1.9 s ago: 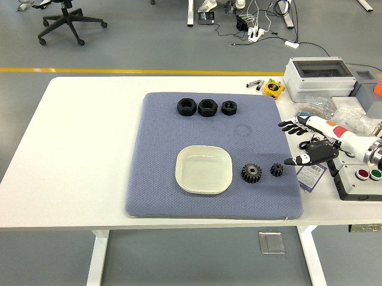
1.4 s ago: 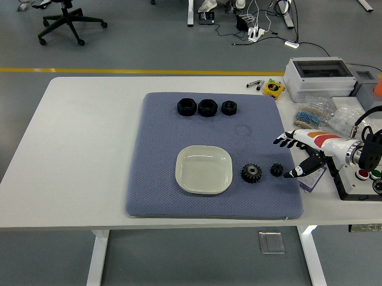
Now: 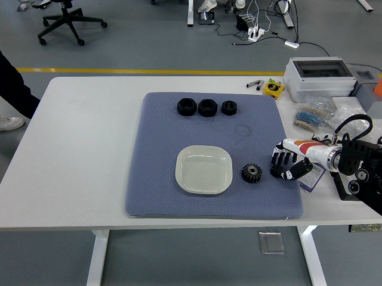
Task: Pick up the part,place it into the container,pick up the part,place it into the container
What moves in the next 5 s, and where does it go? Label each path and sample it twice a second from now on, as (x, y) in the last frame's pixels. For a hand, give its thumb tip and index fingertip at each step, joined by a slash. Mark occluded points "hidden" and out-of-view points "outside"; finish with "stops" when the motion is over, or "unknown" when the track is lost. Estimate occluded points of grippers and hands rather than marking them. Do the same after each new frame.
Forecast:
small black gear: (276, 170) (276, 171) (277, 169) (277, 165) (273, 159) (241, 156) (205, 158) (188, 163) (185, 161) stops
five-fingered robot hand: (281, 176)/(272, 165) (282, 176)/(272, 166) (282, 174)/(273, 164) (281, 167)/(274, 158) (275, 160)/(268, 152) (244, 157)/(237, 150) (209, 158)/(201, 140) (208, 161)/(198, 121) (238, 166)/(228, 130) (253, 180)/(243, 148) (254, 188)/(244, 160)

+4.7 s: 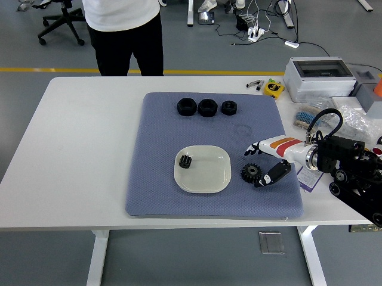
large black gear: (251, 173) (251, 173) (252, 172) (251, 173) (249, 161) (224, 152) (209, 172) (212, 175) stops
five-fingered robot hand: (255, 185)/(245, 155) (253, 190)/(244, 164) (258, 181)/(246, 165) (257, 181)/(244, 165) (255, 170)/(243, 153) (232, 161)/(218, 143) (214, 175)/(199, 152) (216, 146)/(209, 109) (247, 107)/(244, 68) (316, 56)/(305, 46) (355, 55)/(321, 61)

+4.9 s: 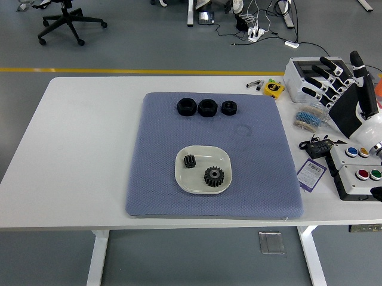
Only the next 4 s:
five-fingered robot hand: (354, 52)/(321, 59) (357, 63)/(325, 67) (352, 74)/(321, 77) (349, 82)/(318, 86) (349, 83)/(318, 87) (350, 84)/(318, 89) (350, 86)/(318, 91) (347, 88)/(317, 93) (345, 91)/(315, 95)

